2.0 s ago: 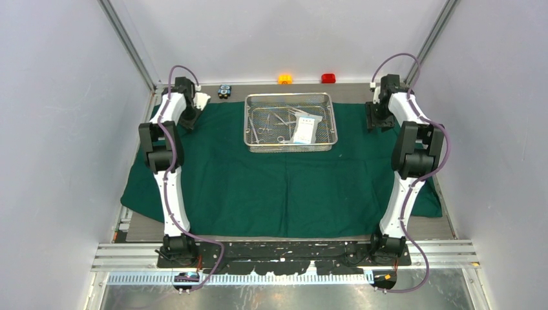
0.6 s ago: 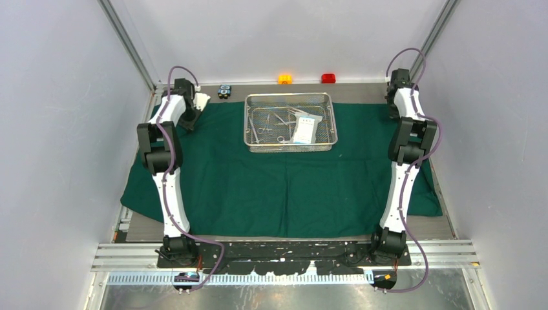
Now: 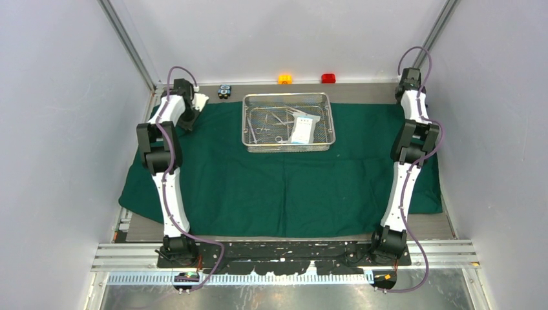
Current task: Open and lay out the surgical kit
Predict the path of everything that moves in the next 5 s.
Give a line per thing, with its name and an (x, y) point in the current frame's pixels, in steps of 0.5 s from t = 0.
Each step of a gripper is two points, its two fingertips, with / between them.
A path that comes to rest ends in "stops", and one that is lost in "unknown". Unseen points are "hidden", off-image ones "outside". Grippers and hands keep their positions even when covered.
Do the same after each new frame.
robot's right gripper: (423, 115)/(425, 115) (416, 116)/(424, 114) (388, 116)/(398, 115) (380, 121)/(389, 121) (382, 121)/(382, 121) (384, 119)/(384, 119) (385, 116)/(385, 116) (386, 114)/(386, 114) (378, 111)/(394, 112) (371, 116)/(389, 119) (372, 121)/(381, 122)

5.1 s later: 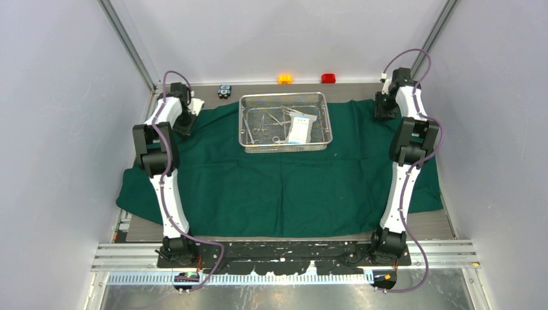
robot's left gripper: (184, 139)/(184, 139) (184, 139)/(184, 139) (184, 139)/(184, 139) (185, 138)/(185, 138) (185, 134)/(185, 134) (184, 133)/(184, 133) (184, 132)/(184, 132) (183, 133)/(184, 134) (155, 137)/(167, 141) (151, 146)/(172, 151) (166, 161)/(183, 166)
robot's right gripper: (373, 121)/(380, 122) (379, 120)/(379, 120) (382, 117)/(382, 117) (383, 115)/(383, 115) (383, 115)/(383, 115) (383, 115)/(383, 115) (383, 115)/(383, 115) (383, 116)/(387, 115) (395, 122)/(404, 121) (385, 134)/(399, 133) (376, 163)/(388, 160)

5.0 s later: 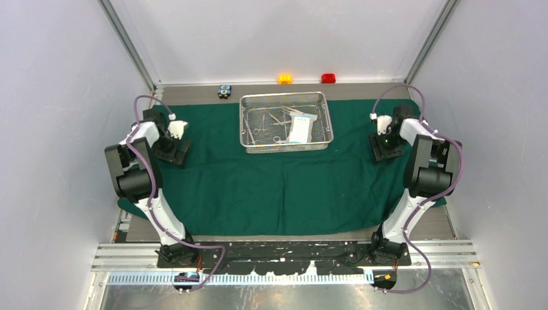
robot's left gripper: (166, 161)/(183, 167) (161, 168)/(177, 176) (151, 166)/(171, 176) (160, 170)/(179, 182) (161, 171)/(180, 182) (162, 171)/(181, 182) (163, 181)/(183, 190) (145, 200)/(162, 218) (155, 209)/(156, 231) (153, 206)/(155, 225) (157, 208)/(158, 211)
robot's right gripper: (376, 163)/(388, 161) (381, 180)/(392, 176) (392, 178)/(406, 173) (396, 197)/(409, 192) (423, 222)/(436, 217) (421, 213)/(434, 210) (391, 196)/(402, 193) (372, 181)/(383, 176) (366, 180)/(376, 175) stops

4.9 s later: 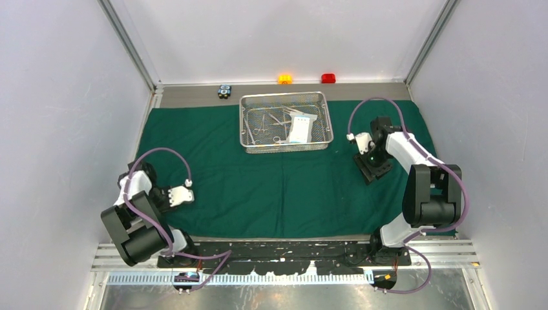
green surgical drape: (285, 171) (294, 168) (303, 161) (309, 157) (309, 156) (309, 156) (309, 156) (309, 156) (309, 156) (306, 157) (298, 161)
robot's left gripper: (156, 212)/(157, 217) (171, 181)/(171, 184) (175, 149)/(178, 158) (169, 127)/(179, 140) (140, 135)/(161, 143) (146, 147)/(162, 144) (149, 146)/(162, 142) (156, 145)/(161, 144) (157, 145)/(157, 144) (146, 159)/(146, 160) (113, 201)/(113, 202)

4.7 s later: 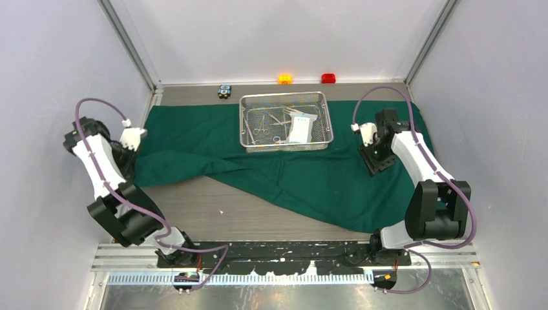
green surgical drape: (304, 158) (294, 164) (286, 170) stops
robot's left gripper: (132, 179)/(132, 179) (106, 210)/(106, 210) (99, 221)/(100, 221) (96, 221)/(100, 222) (112, 196)/(128, 203) (167, 142)/(183, 148) (183, 139)/(198, 142) (177, 131)/(193, 135) stops
robot's right gripper: (371, 175)/(379, 171) (369, 175)/(377, 170) (371, 178)/(378, 172) (374, 184)/(381, 178) (371, 199)/(378, 193) (334, 188)/(338, 182) (313, 201)/(313, 196) (321, 217)/(320, 214) (315, 221)/(313, 214) (282, 232)/(280, 217) (282, 230)/(280, 218)

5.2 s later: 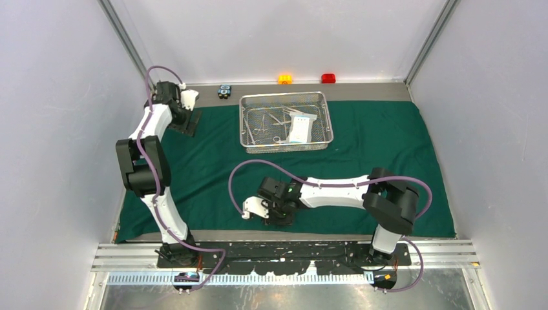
robot's left gripper: (177, 129)/(193, 135) (176, 128)/(192, 134) (175, 127)/(191, 133) (177, 129)/(193, 136) (179, 128)/(194, 134) (175, 128)/(191, 134) (171, 135)/(189, 141) (171, 155)/(187, 165) (161, 183)/(175, 195) (148, 188)/(163, 197) (142, 189)/(158, 197)
robot's right gripper: (281, 225)/(280, 221) (282, 232)/(282, 232) (286, 236)/(286, 236) (289, 192)/(289, 192) (306, 184)/(306, 184) (320, 174)/(320, 174) (339, 193)/(339, 193) (352, 206)/(352, 206) (349, 206)/(349, 206) (339, 197)/(339, 197) (337, 193)/(337, 193)

